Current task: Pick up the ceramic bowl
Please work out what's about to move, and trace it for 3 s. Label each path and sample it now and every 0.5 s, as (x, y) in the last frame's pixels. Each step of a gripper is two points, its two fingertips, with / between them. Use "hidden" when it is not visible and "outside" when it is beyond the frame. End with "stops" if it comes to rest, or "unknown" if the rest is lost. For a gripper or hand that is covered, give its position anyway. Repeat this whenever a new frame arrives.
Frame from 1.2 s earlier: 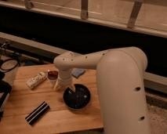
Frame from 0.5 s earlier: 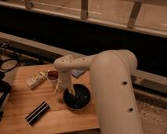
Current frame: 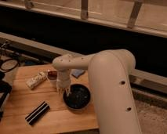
black ceramic bowl: (77, 97) (78, 95) (76, 92) (74, 91) (73, 90) (71, 89) (70, 88)
robot's right gripper: (60, 96)/(69, 96) (62, 96)/(67, 95) (61, 91)/(66, 91) (60, 89)/(65, 88) (60, 87)/(64, 87) (59, 86)/(63, 85) (58, 85)/(62, 84)

